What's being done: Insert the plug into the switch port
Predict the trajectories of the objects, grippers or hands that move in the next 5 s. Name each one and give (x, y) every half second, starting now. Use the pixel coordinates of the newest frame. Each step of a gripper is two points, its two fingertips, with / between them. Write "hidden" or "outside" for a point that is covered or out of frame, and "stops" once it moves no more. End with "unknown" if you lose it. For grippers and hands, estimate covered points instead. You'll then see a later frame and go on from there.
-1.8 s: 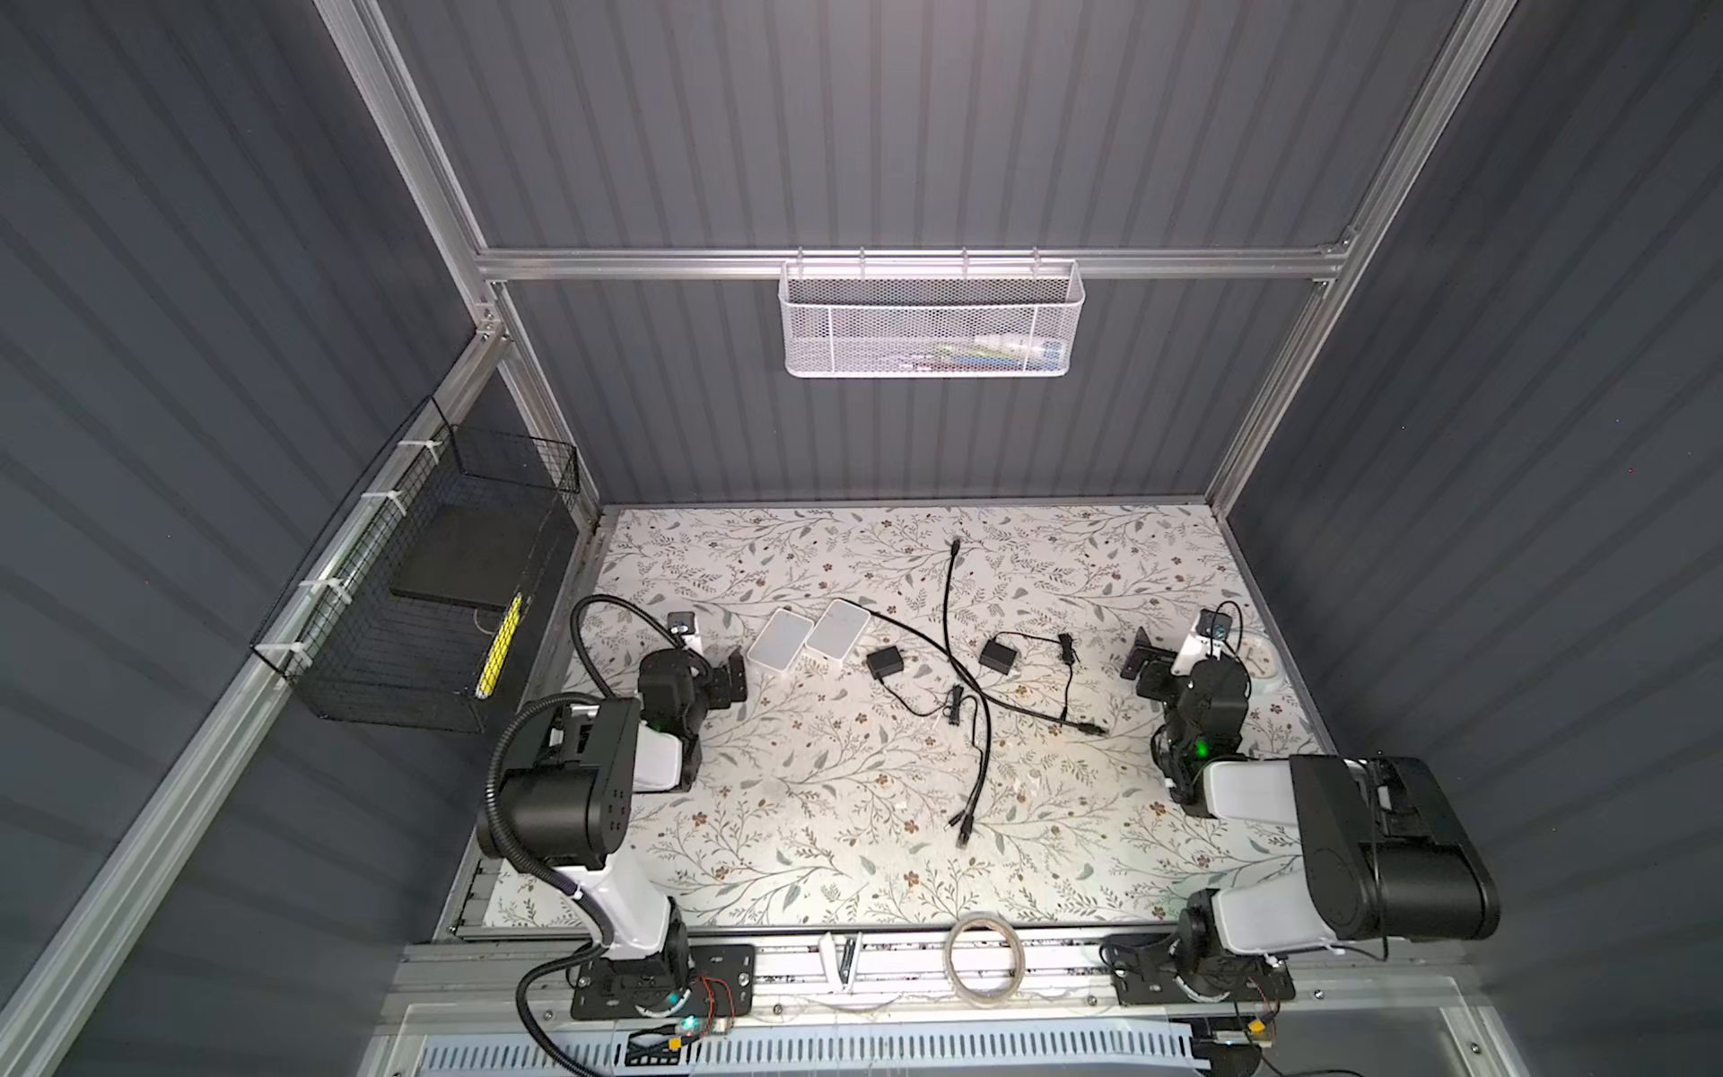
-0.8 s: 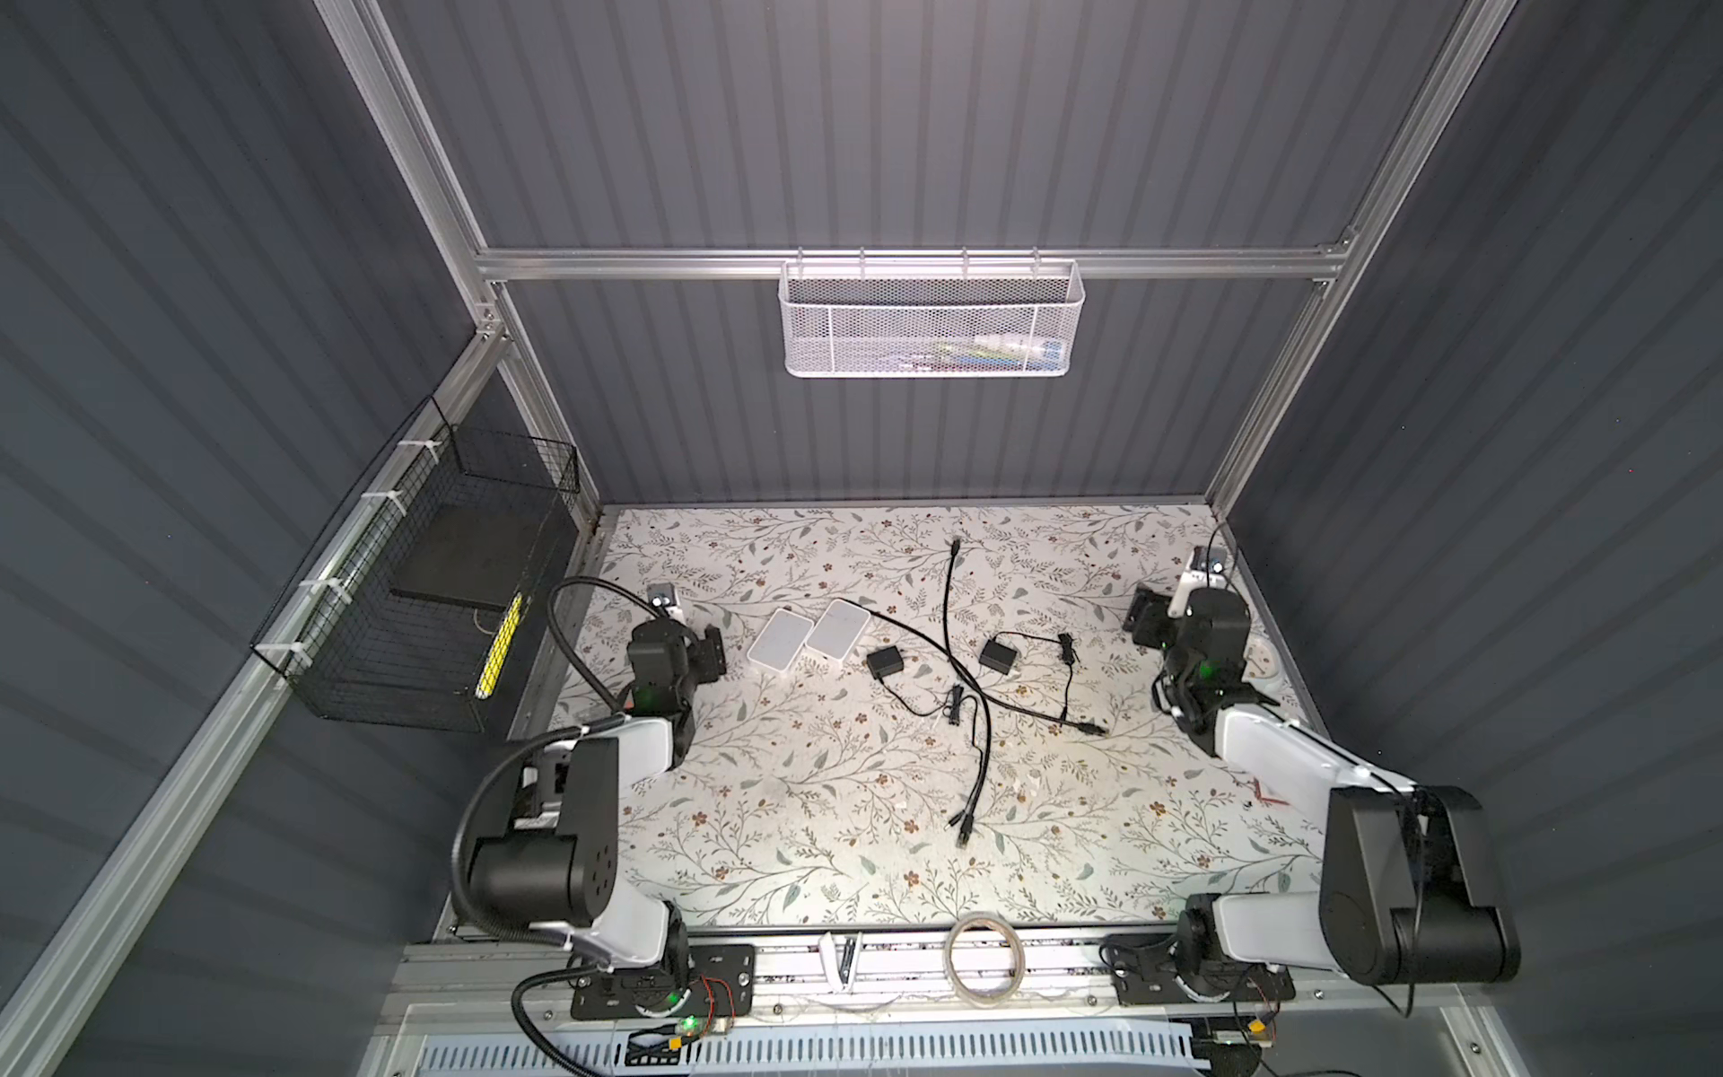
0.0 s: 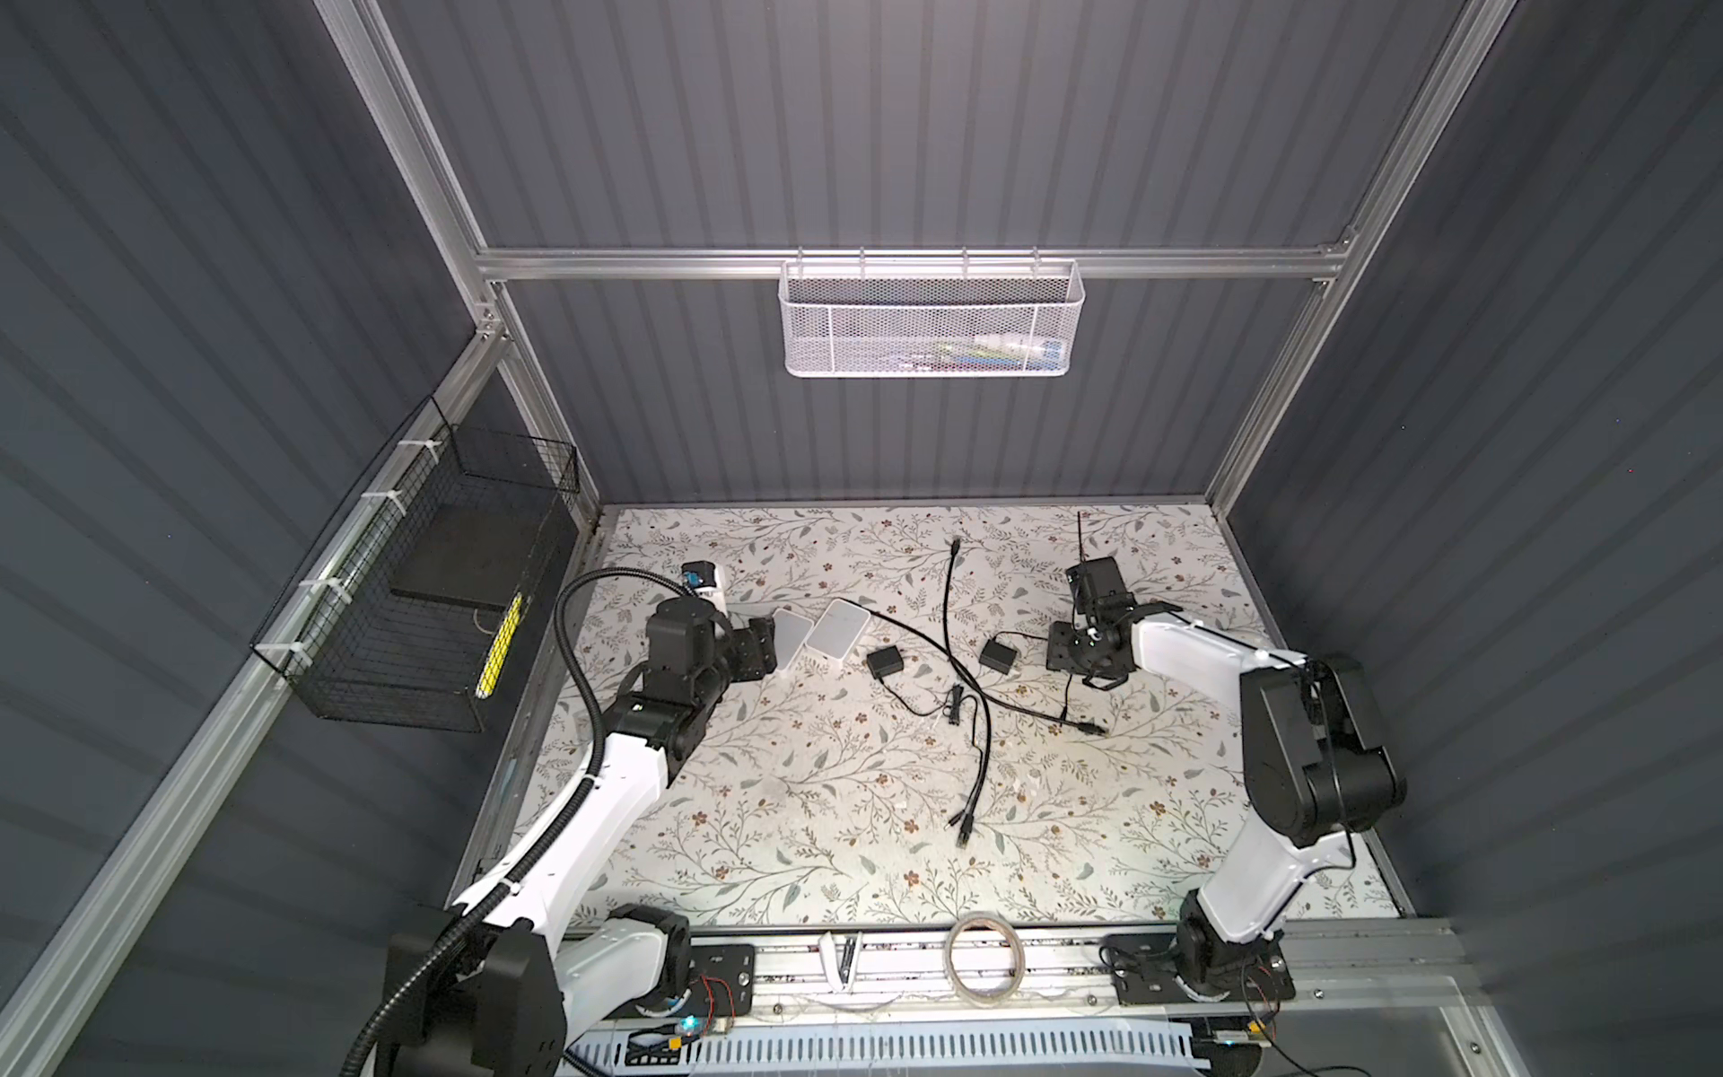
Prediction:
black power adapter with cord: (1020, 654) (1020, 654) (1020, 654) (1038, 642) (1050, 634) (1041, 637) stops
robot's left gripper: (722, 628)/(769, 622) (733, 636)/(779, 632) (749, 636)/(793, 633) (819, 635)/(860, 644) (929, 672)/(959, 692) (973, 702)/(998, 722) (994, 704)/(1010, 717) stops
robot's right gripper: (1052, 656)/(1085, 660) (1054, 655)/(1076, 658) (1064, 657)/(1067, 657) (1078, 621)/(1082, 622) (1075, 618)/(1078, 619) (1064, 629)/(1067, 630) stops

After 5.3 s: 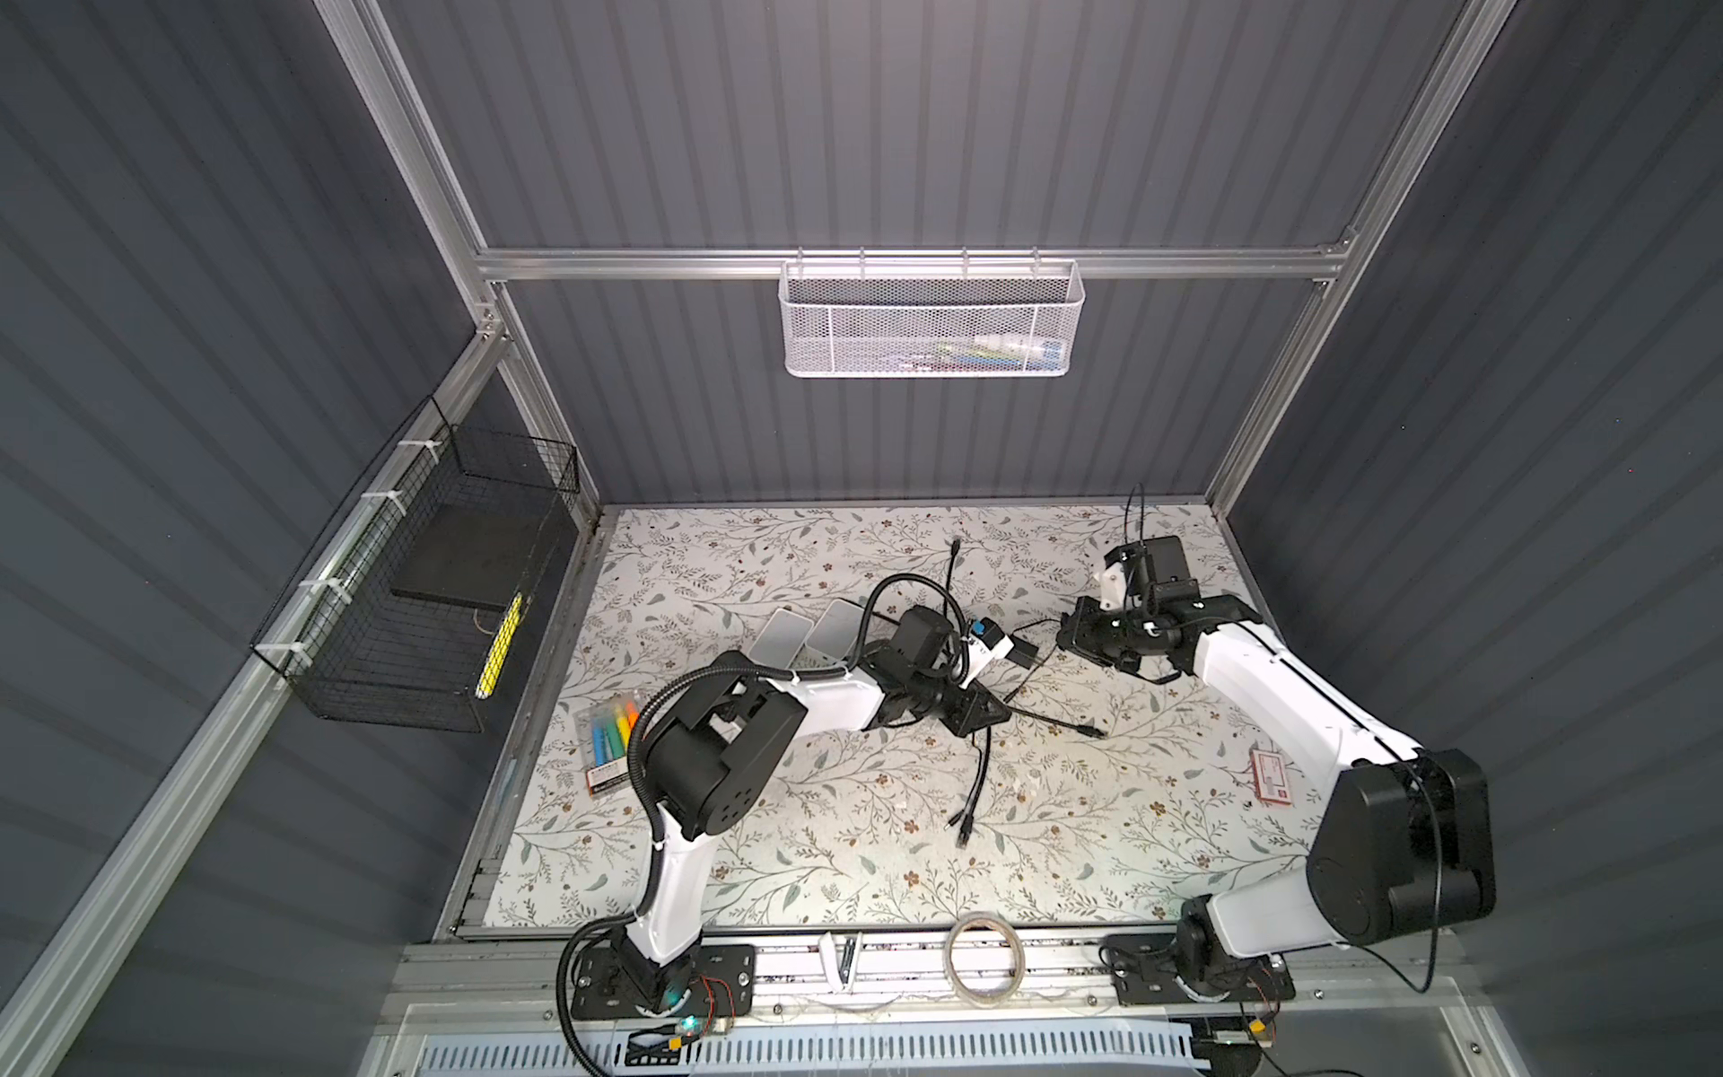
black power adapter with cord: (1034, 649) (1034, 652) (1035, 667) (1029, 676) (1029, 681) stops
robot's left gripper: (1007, 714)/(1010, 717) (1006, 719)/(1007, 719) (994, 736)/(994, 737) (976, 729)/(976, 730) (973, 732)/(973, 733) (970, 739)/(970, 740) (970, 740)/(970, 741) (969, 741)/(969, 741) (936, 688)/(942, 700) (816, 606)/(850, 619) (808, 596)/(855, 614)
robot's right gripper: (1060, 639)/(1062, 641) (1057, 642)/(1075, 650) (1064, 646)/(1094, 633) (1018, 720)/(1035, 692) (1003, 733)/(1014, 705) (994, 727)/(999, 711) (989, 729)/(991, 719) (989, 731)/(989, 729) (989, 730)/(989, 729) (1005, 686)/(1006, 685) (1039, 602)/(1040, 601)

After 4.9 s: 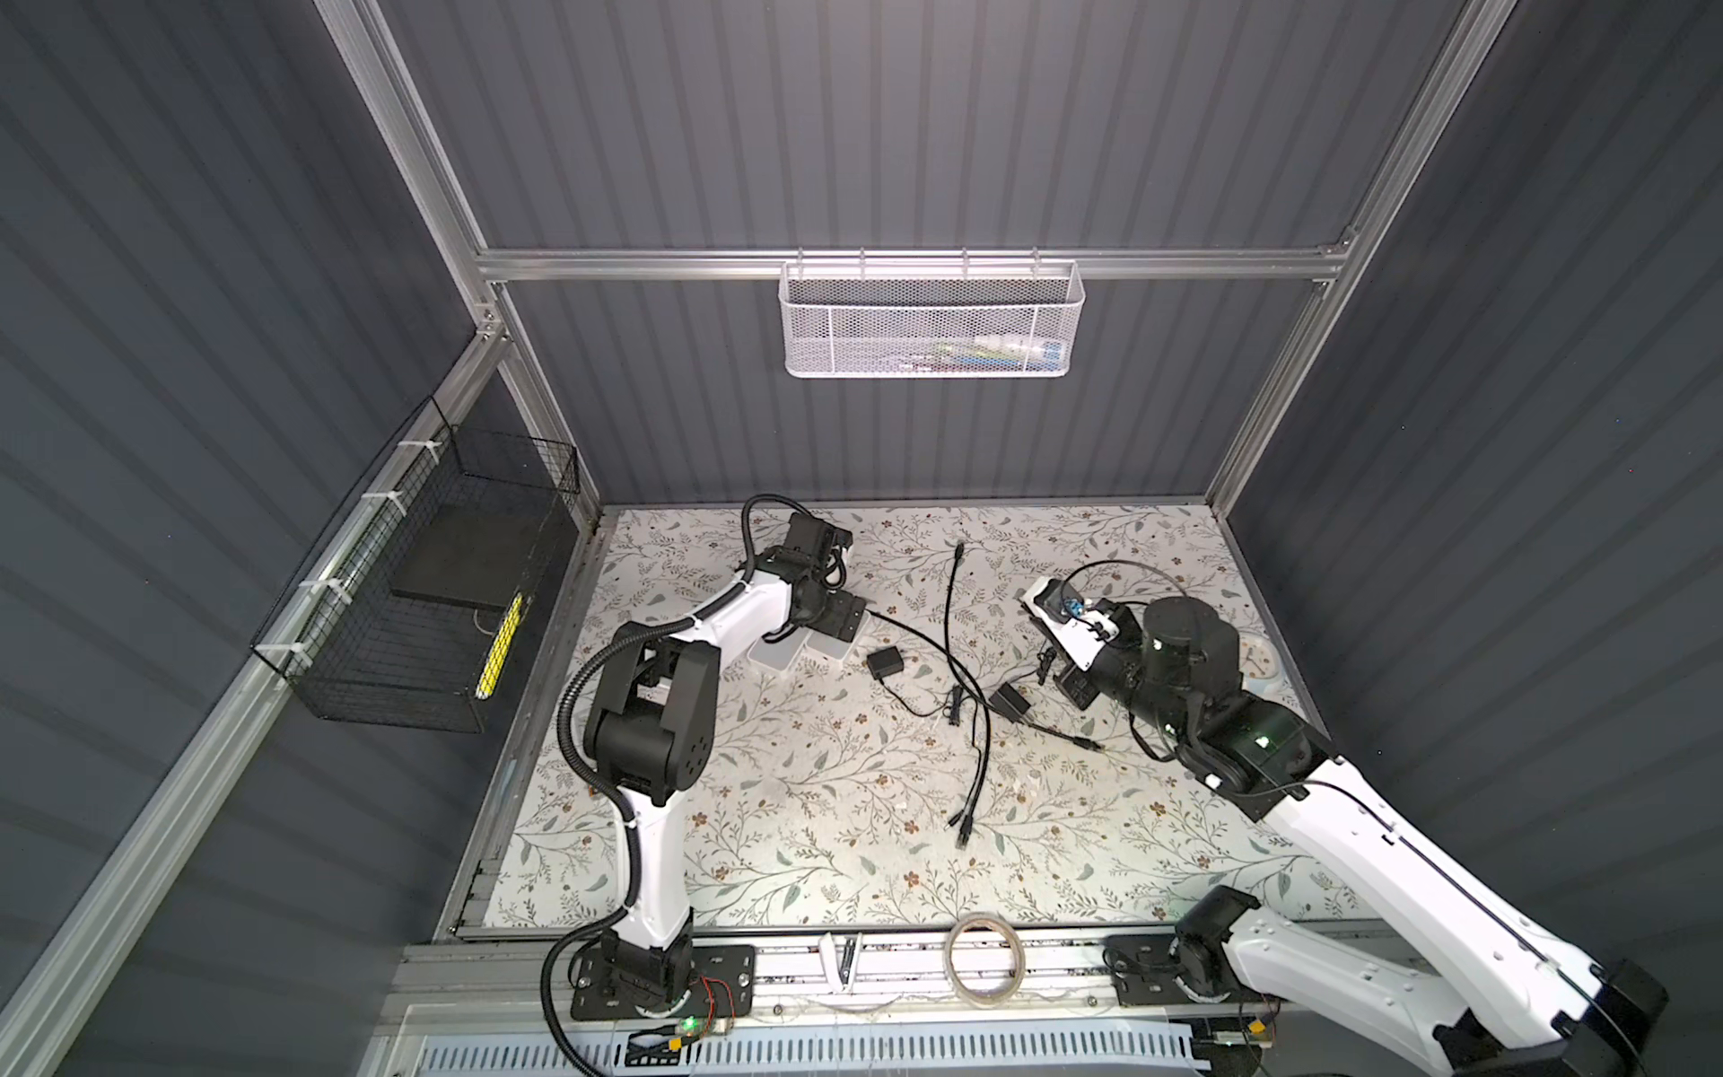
black power adapter with cord: (1020, 692) (1025, 692) (952, 730) (942, 728) (973, 699) (1004, 670) (1015, 641) (999, 641) (962, 709) (957, 743) (947, 756)
black ethernet cable: (980, 679) (980, 679) (980, 679) (982, 675) (985, 670) (988, 665) (1004, 644) stops
black ethernet cable: (964, 705) (964, 705) (964, 705) (965, 704) (967, 702) (969, 700) (988, 681) stops
robot's left gripper: (807, 604)/(855, 621) (813, 604)/(858, 621) (823, 610)/(863, 625) (827, 616)/(862, 628) (829, 616)/(866, 623) (822, 621)/(860, 622) (810, 638)/(849, 632) (808, 652)/(857, 639) (811, 614)/(859, 610) (829, 615)/(870, 620) (829, 610)/(867, 617)
robot's right gripper: (1034, 617)/(1035, 616) (1033, 574)/(1034, 573) (951, 624)/(952, 623) (964, 636)/(965, 636) (1034, 593)/(1035, 592) (1078, 559)/(1079, 559) (1067, 517)/(1068, 516) (1006, 533)/(1008, 532) (966, 610)/(967, 609) (948, 664)/(949, 663) (912, 722)/(912, 721)

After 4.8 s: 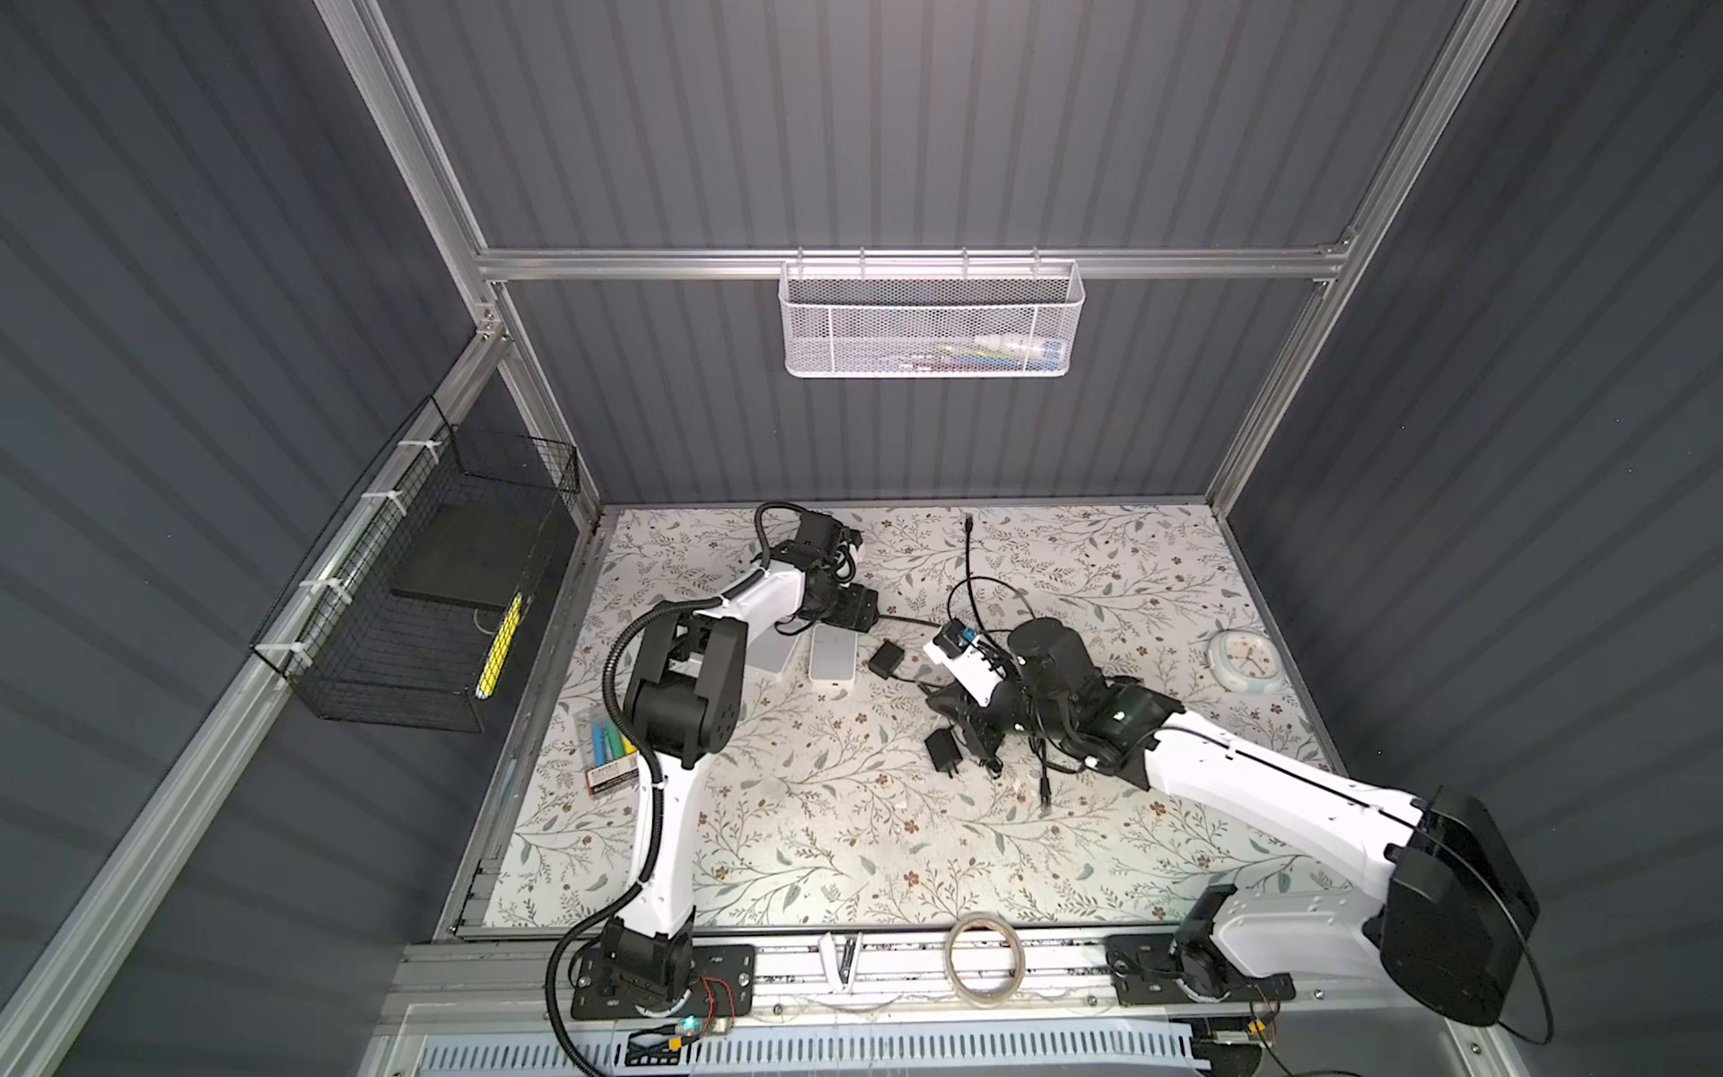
black power adapter with cord: (956, 749) (934, 767) (932, 770) (931, 773) (929, 775) (927, 774) (925, 771) (920, 764) stops
white network switch: (832, 652) (829, 654) (829, 664) (829, 674) stops
robot's left gripper: (833, 610)/(872, 617) (811, 628)/(850, 634) (812, 640)/(846, 641) (802, 659)/(837, 652) (785, 678)/(821, 669) (807, 655)/(841, 650) stops
robot's right gripper: (930, 702)/(931, 702) (899, 732)/(900, 731) (894, 737)/(895, 736) (895, 749)/(896, 748) (886, 750)/(887, 750) (880, 750)/(880, 749) (874, 754)/(875, 753) (865, 747)/(866, 746) (860, 742)/(861, 742) stops

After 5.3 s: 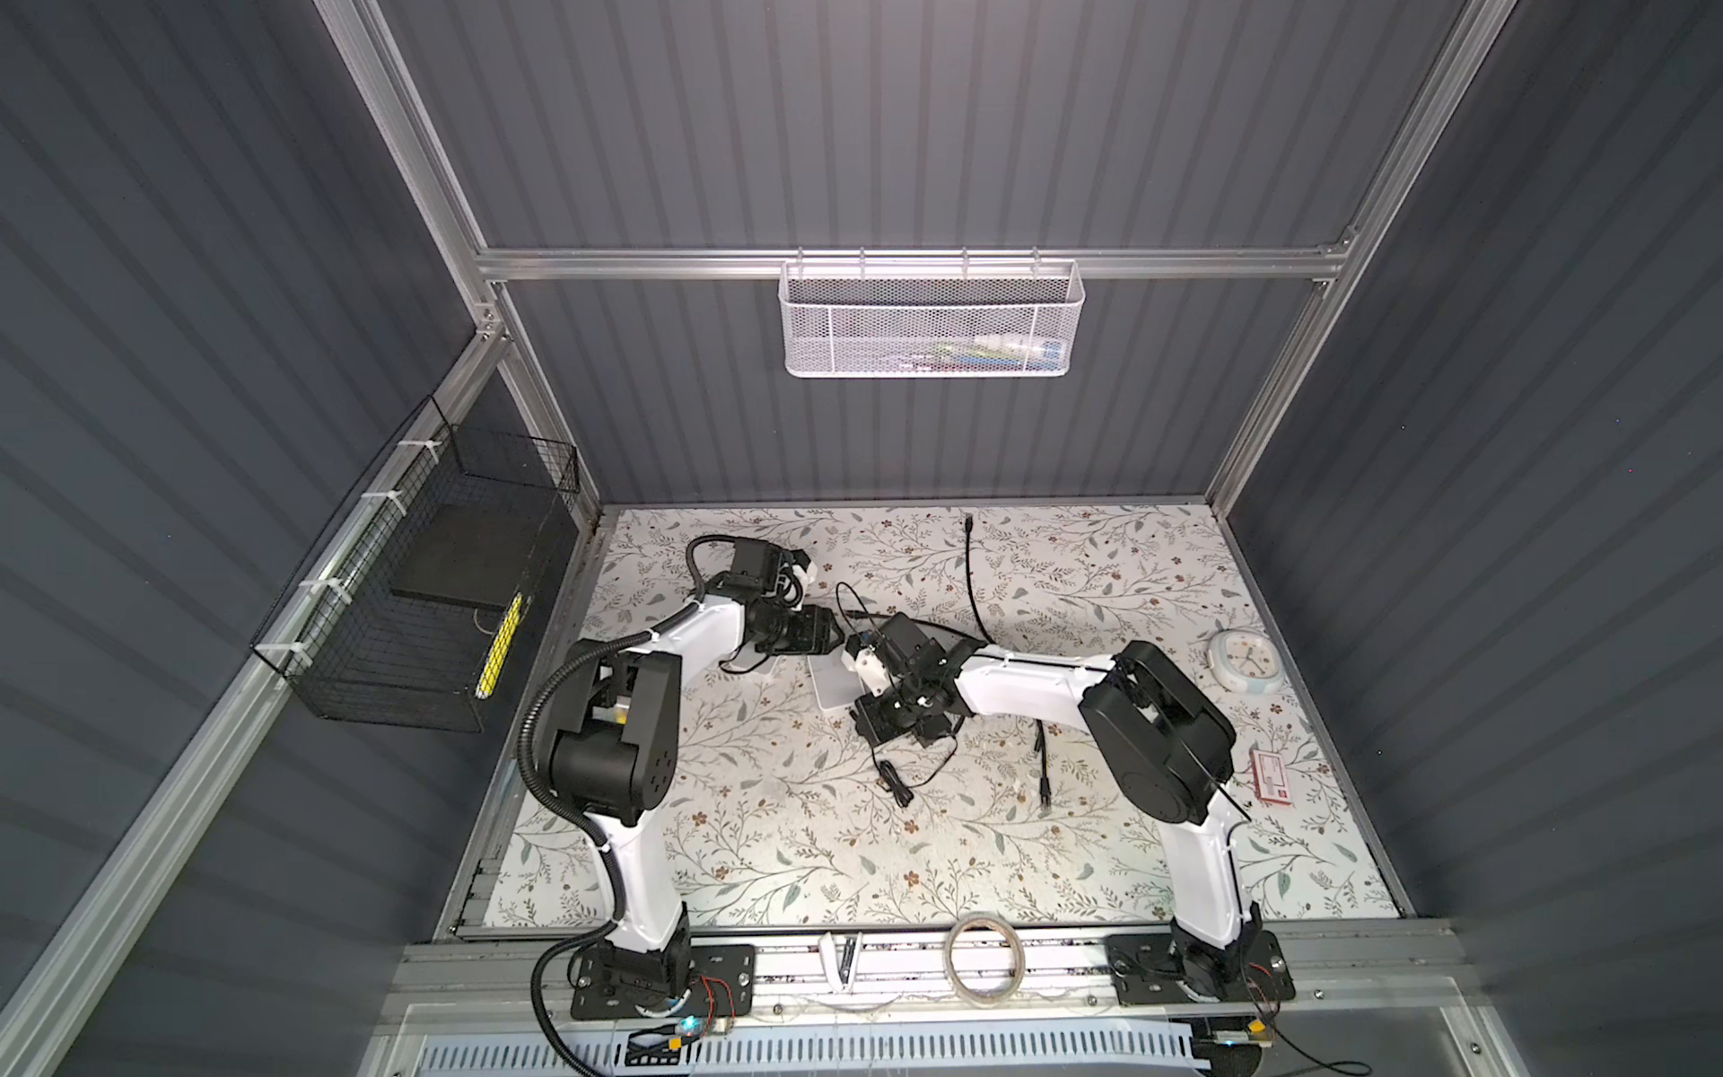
robot's left gripper: (810, 640)/(842, 639) (824, 646)/(848, 646) (829, 643)/(843, 643) (828, 646)/(840, 647) (827, 649)/(840, 649) (830, 638)/(846, 639) (832, 647)/(848, 647) stops

